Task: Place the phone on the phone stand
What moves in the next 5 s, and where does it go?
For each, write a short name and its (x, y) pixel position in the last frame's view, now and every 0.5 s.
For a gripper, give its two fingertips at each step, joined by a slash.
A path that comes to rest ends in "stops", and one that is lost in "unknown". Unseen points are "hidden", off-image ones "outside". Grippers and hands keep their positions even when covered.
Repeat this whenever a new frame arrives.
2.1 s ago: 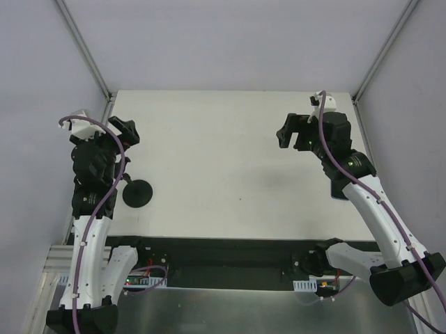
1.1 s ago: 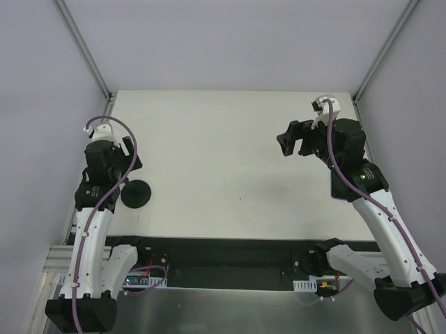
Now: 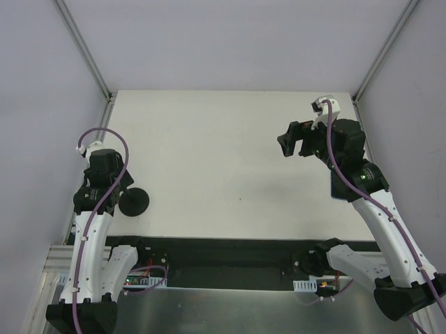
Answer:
black phone stand: (128, 191) (158, 187) (205, 161) stops
robot's left gripper: (111, 184)/(124, 177) (140, 170)/(150, 170) (200, 140)/(206, 146) (202, 138)/(217, 156) (196, 129)/(215, 144) (209, 141)/(225, 151) (218, 146)/(230, 154) stops
robot's right gripper: (279, 137)/(304, 131) (277, 138)/(301, 132) (271, 141)/(295, 134) (275, 142)/(299, 135) (296, 146)/(322, 145) (341, 158)/(360, 174) (347, 170)/(363, 188) (334, 171)/(349, 188) (326, 173)/(345, 186) (325, 175)/(346, 185) (324, 177)/(347, 185)

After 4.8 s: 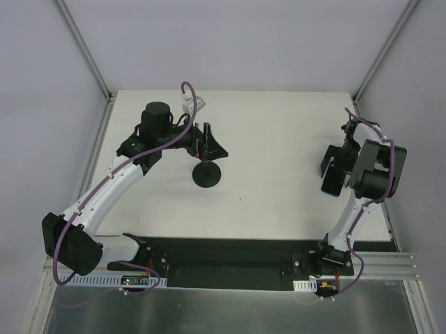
dark blue smartphone: (334, 179) (334, 179) (334, 179) (334, 179) (333, 179) (324, 176) (323, 174) (323, 174) (322, 175) (301, 175) (263, 175)
robot's left gripper: (216, 144)/(228, 153) (216, 144)/(228, 153) (215, 143)/(228, 152) (215, 143)/(228, 152) (215, 142)/(227, 151) (214, 141)/(227, 150) (214, 141)/(227, 150) (213, 141)/(226, 150) (212, 140)/(226, 149) (201, 133)/(215, 140) (217, 144)/(230, 150)
robot's right gripper: (324, 177)/(346, 186) (325, 177)/(342, 183) (315, 174)/(335, 183) (335, 161)/(351, 179) (330, 166)/(343, 185) (314, 168)/(332, 183) (312, 170)/(328, 185) (318, 168)/(331, 184) (319, 169)/(328, 182) (295, 169)/(309, 177) (256, 177)/(272, 176)

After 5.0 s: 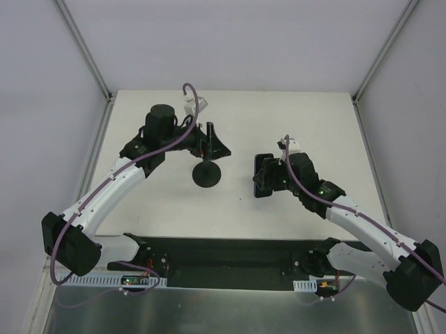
dark blue smartphone: (263, 175) (258, 179) (258, 179) (253, 184) (238, 193) (237, 197) (239, 199) (238, 198) (239, 198) (237, 196) (205, 168)
robot's left gripper: (218, 145)/(231, 151) (241, 163)/(257, 169) (254, 165)/(262, 167) (257, 171)/(258, 172) (236, 183)/(237, 184) (238, 186)/(238, 187) (238, 190)/(239, 191) (240, 189)/(241, 197) (243, 190)/(243, 195) (244, 189)/(244, 190) (213, 158)/(214, 159)
robot's right gripper: (256, 177)/(271, 176) (250, 182)/(265, 178) (251, 183)/(265, 178) (246, 189)/(265, 179) (237, 212)/(247, 195) (230, 213)/(233, 197) (233, 211)/(232, 210) (231, 207)/(231, 206) (231, 207)/(231, 206) (228, 206)/(228, 206) (220, 191)/(230, 179)

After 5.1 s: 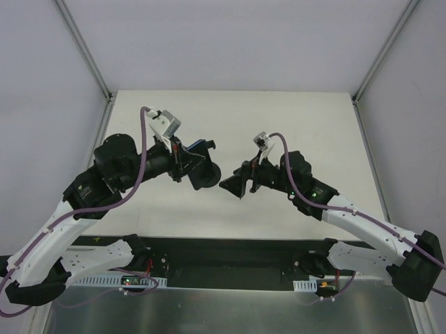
black phone stand: (206, 164) (206, 164) (206, 164) (207, 166) (212, 179) (221, 191) (220, 194) (220, 190) (217, 187) (229, 187) (224, 178)
dark blue smartphone: (200, 164) (180, 168) (179, 173) (182, 174) (201, 172) (234, 167) (239, 170) (236, 172) (229, 167) (231, 167) (224, 159)
robot's left gripper: (204, 155)/(205, 157) (183, 158)/(185, 159) (182, 167)/(183, 168) (185, 165)/(186, 165) (205, 164)/(206, 165) (240, 161)/(240, 163) (245, 164)/(245, 165) (243, 166)/(242, 167) (232, 161)/(233, 162) (224, 159)/(225, 160) (229, 155)/(230, 155)
robot's right gripper: (220, 183)/(233, 172) (214, 157)/(223, 152) (212, 146)/(218, 143) (213, 145)/(213, 145) (222, 157)/(222, 157) (232, 165)/(232, 165) (231, 167)/(231, 167) (232, 164)/(232, 164) (231, 163)/(231, 162) (238, 167)/(238, 167) (241, 178)/(252, 175)

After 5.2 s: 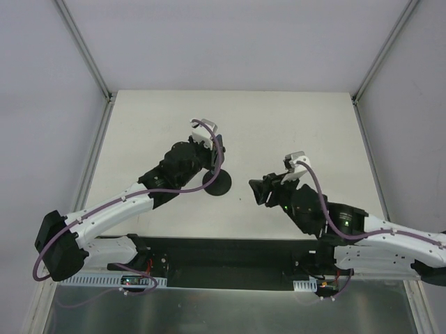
black phone stand: (217, 172) (219, 173) (220, 173) (220, 174) (219, 178) (254, 158) (308, 134) (338, 119) (344, 114) stops
dark blue smartphone: (217, 154) (221, 154) (221, 153) (219, 155) (216, 158) (254, 133) (316, 105) (352, 92) hidden hidden hidden
robot's left gripper: (219, 147)/(220, 147) (225, 151)/(226, 152) (200, 148)/(219, 164) (195, 155)/(208, 174) (197, 157)/(207, 177) (193, 157)/(205, 178) (196, 157)/(209, 176) (197, 157)/(210, 175) (196, 155)/(209, 173) (198, 157)/(210, 174) (187, 159)/(201, 173)
robot's right gripper: (250, 181)/(263, 177) (244, 182)/(259, 169) (233, 163)/(245, 146) (221, 152)/(223, 138) (212, 153)/(212, 151) (234, 133)/(235, 132) (325, 94)/(327, 94) (360, 82)/(362, 82) (361, 79)/(363, 80) (347, 72)/(370, 74) (322, 94)/(354, 98)

